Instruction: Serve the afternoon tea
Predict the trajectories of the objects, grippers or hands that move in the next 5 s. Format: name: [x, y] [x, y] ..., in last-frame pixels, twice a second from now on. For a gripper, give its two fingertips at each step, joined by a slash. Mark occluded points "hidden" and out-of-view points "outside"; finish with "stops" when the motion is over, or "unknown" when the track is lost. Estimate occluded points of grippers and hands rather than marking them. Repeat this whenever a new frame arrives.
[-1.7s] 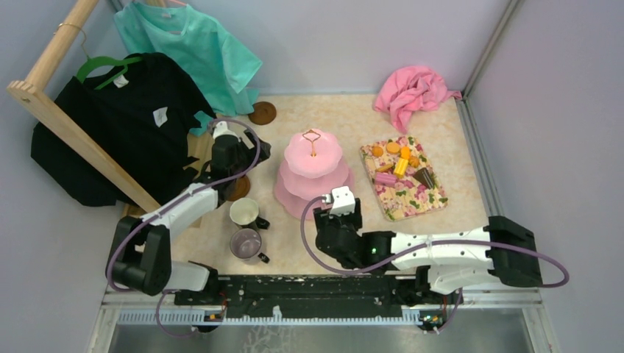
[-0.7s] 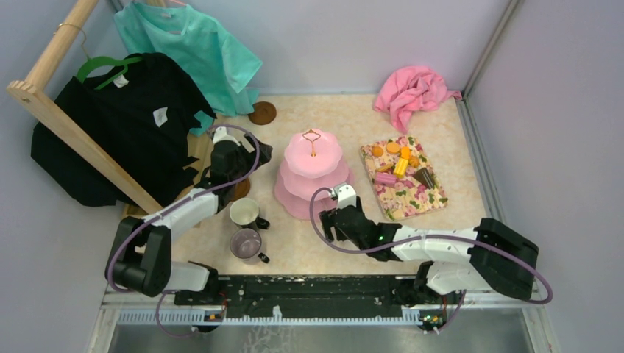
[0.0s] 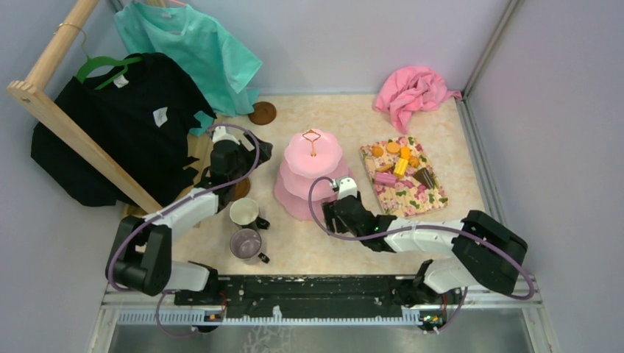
right gripper: [326, 209]/[358, 196] [328, 208]/[356, 197] [330, 207]/[354, 198] [332, 205]/[352, 199] [341, 207]/[359, 203] [361, 212]/[376, 211] [375, 216]/[389, 215] [380, 214]/[393, 214] [380, 210]/[394, 210] stops

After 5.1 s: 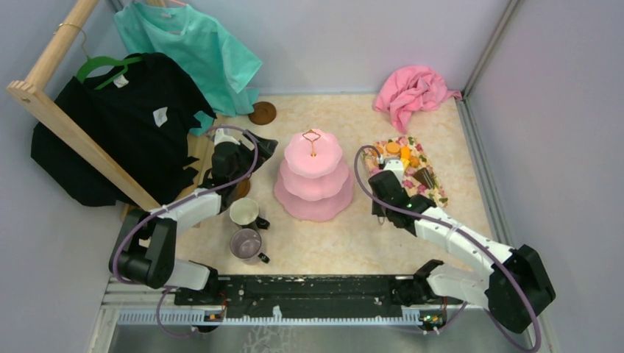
metal tongs: [383, 199] [383, 195] [376, 176] [374, 174] [375, 178] [379, 188] [386, 199] [392, 209] [395, 214] [396, 212] [396, 207]
right gripper: [375, 208]/[391, 208] [375, 204]/[391, 205] [366, 186]/[381, 188] [364, 184]/[380, 187] [365, 188]/[381, 191] [370, 198]/[385, 202] [376, 209]/[391, 213] [383, 219]/[397, 222] [384, 223]/[400, 226] [386, 221]/[402, 223] [386, 216]/[403, 219]

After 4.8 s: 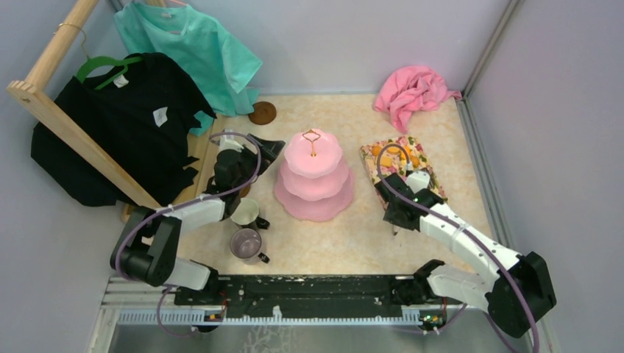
metal tongs: [397, 208] [396, 205] [395, 205] [397, 203] [393, 203] [372, 218] [348, 231] [320, 234] [296, 227] [280, 218] [281, 208]
pink cake slice: hidden hidden hidden hidden hidden [373, 185] [341, 201] [312, 205] [293, 198] [281, 189] [284, 180]
left gripper: [286, 142]/[276, 156] [287, 144]/[277, 157] [289, 143]/[279, 157] [290, 141]/[280, 156] [289, 140]/[281, 154] [286, 140]/[279, 153] [278, 140]/[271, 154] [264, 139]/[258, 153] [255, 139]/[248, 152] [249, 138]/[241, 152] [248, 138]/[241, 152]
right gripper: [387, 217]/[404, 219] [384, 213]/[403, 217] [382, 210]/[402, 216] [384, 209]/[402, 215] [383, 211]/[397, 216] [365, 228]/[380, 229] [345, 242]/[359, 239] [317, 245]/[331, 241] [291, 239]/[306, 236] [274, 230]/[288, 230] [274, 220]/[288, 220]

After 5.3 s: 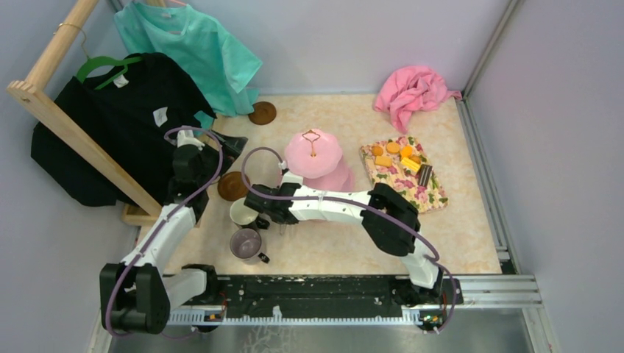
metal tongs: [283, 204] [284, 203] [284, 203] [283, 209] [298, 222] [349, 226] [397, 209] [414, 194] [419, 187] stops
left gripper: [248, 138]/[240, 152] [248, 138]/[240, 152] [248, 138]/[240, 152] [248, 139]/[240, 152] [247, 139]/[239, 153] [247, 139]/[240, 153] [253, 139]/[244, 154] [262, 139]/[251, 156] stops
right gripper: [275, 216]/[290, 216] [275, 215]/[293, 215] [274, 215]/[294, 215] [275, 221]/[294, 221] [290, 234]/[310, 233] [338, 236]/[357, 239] [382, 218]/[401, 224] [400, 204]/[419, 210] [404, 199]/[423, 205] stops

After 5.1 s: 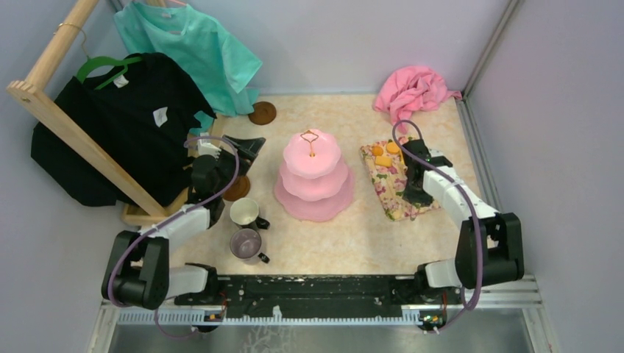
metal tongs: [421, 186] [422, 181] [425, 181] [427, 180] [419, 187] [410, 198] [408, 204] [408, 205] [404, 202] [399, 202] [398, 203]
right gripper: [406, 197]/[427, 203] [406, 190]/[425, 197] [409, 190]/[427, 197] [412, 189]/[430, 196] [404, 196]/[421, 202] [397, 207]/[413, 213] [395, 211]/[410, 219] [393, 210]/[409, 220] [387, 204]/[403, 217] [380, 196]/[398, 212] [378, 192]/[396, 209]

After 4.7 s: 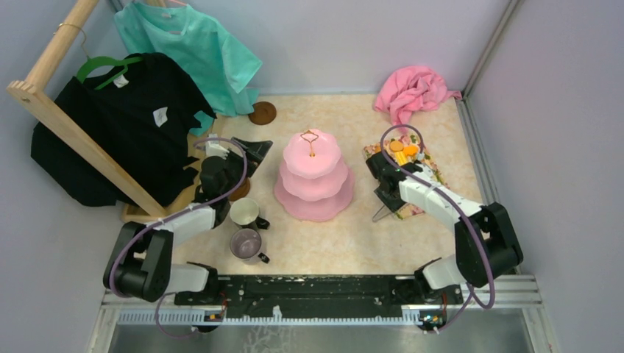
right gripper: [378, 193]/[396, 210] [379, 191]/[396, 208] [383, 188]/[398, 205] [387, 185]/[400, 200] [392, 182]/[404, 198] [397, 180]/[409, 197] [395, 179]/[409, 197] [398, 180]/[410, 197] [396, 186]/[410, 199] [395, 188]/[410, 197] [399, 183]/[412, 195]

